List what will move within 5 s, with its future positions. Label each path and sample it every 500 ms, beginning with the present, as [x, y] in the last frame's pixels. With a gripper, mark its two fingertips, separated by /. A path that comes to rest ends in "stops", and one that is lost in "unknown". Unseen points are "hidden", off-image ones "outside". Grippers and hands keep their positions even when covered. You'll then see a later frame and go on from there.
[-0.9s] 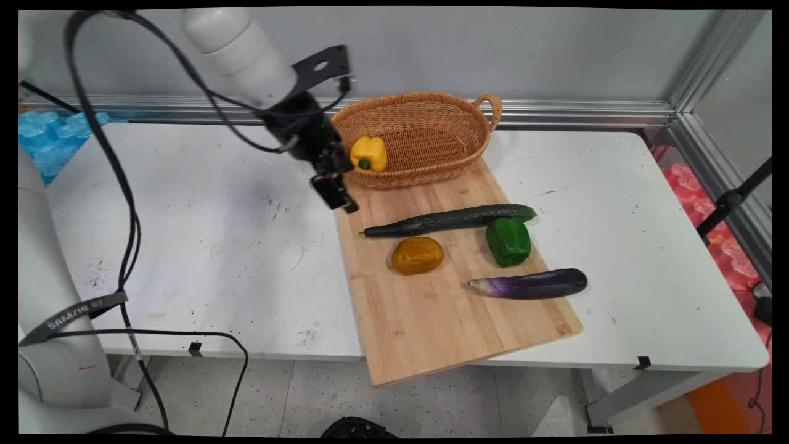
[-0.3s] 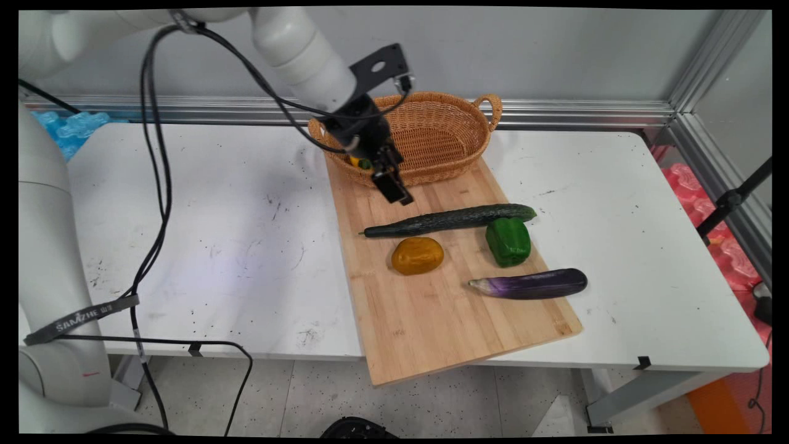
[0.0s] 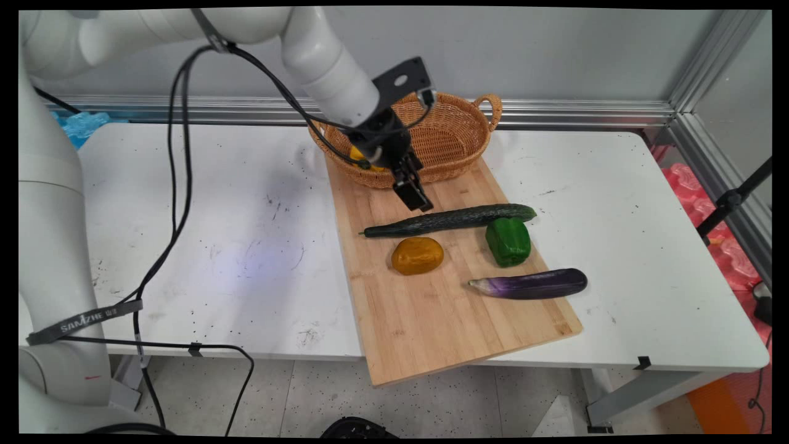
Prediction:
dark green cucumber: [450, 220] [450, 220] [450, 220] [450, 220] [450, 220] [453, 216] [454, 199] [455, 153] [454, 111] [436, 93] [424, 94]
black robot gripper: [425, 210]/[414, 170] [438, 219]/[427, 181] [443, 224]/[433, 190] [447, 229]/[439, 198] [451, 234]/[445, 207] [454, 227]/[449, 210] [455, 210]/[450, 194] [455, 163]/[449, 149] [451, 121]/[446, 106] [434, 101]/[430, 88] [421, 104]/[418, 89]

